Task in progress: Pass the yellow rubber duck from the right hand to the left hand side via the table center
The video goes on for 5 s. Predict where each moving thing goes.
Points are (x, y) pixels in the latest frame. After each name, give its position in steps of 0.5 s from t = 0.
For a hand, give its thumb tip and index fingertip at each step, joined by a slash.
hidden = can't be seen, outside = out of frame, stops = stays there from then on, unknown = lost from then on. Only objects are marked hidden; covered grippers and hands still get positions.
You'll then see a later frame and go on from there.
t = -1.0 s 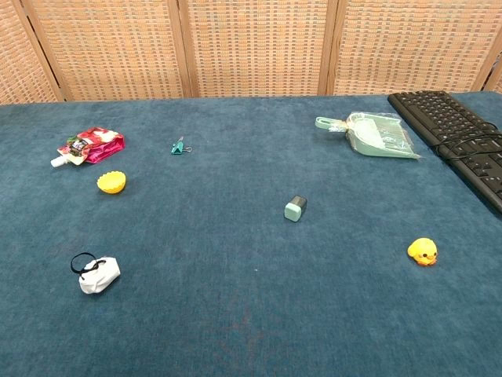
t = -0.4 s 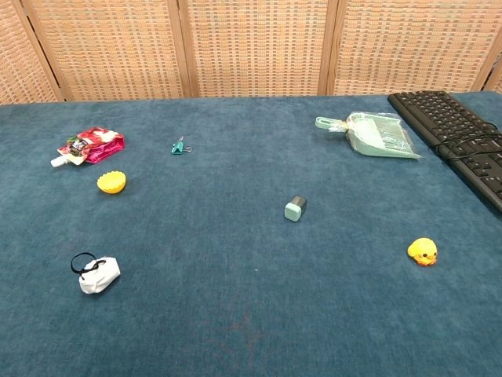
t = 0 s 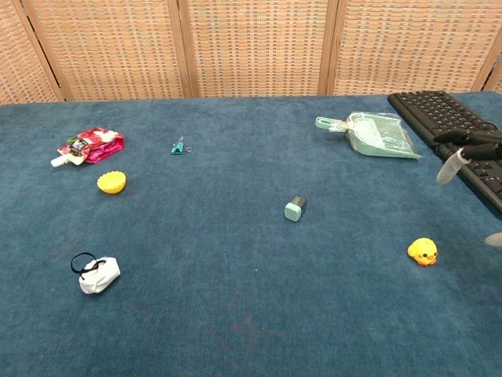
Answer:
yellow rubber duck: (423, 251) (423, 251) (424, 253) (405, 218) (312, 158) (242, 174) (242, 203) (245, 208) stops
left robot hand: outside outside outside outside outside outside outside outside outside (73, 182)/(125, 98) (185, 209)/(226, 159)
right robot hand: (486, 240)/(441, 181) (436, 262)/(403, 224) (433, 265)/(413, 243) (413, 230)/(394, 209) (322, 168)/(301, 152) (249, 181)/(234, 167) (247, 210)/(234, 197) (263, 200)/(231, 165) (403, 130)/(365, 67) outside outside

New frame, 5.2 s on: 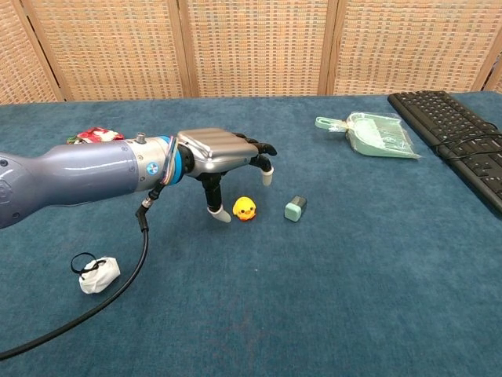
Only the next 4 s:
yellow rubber duck: (245, 208) (245, 208) (242, 211) (217, 186) (127, 154) (104, 166) (106, 173) (109, 177) (109, 177)
left robot hand: (230, 220)/(267, 184) (233, 221)/(259, 194) (236, 222)/(251, 202) (212, 197)/(225, 177) (123, 165)/(133, 146) (100, 177)/(111, 157) (98, 184)/(113, 161) (91, 179)/(119, 135) (84, 162)/(120, 96)

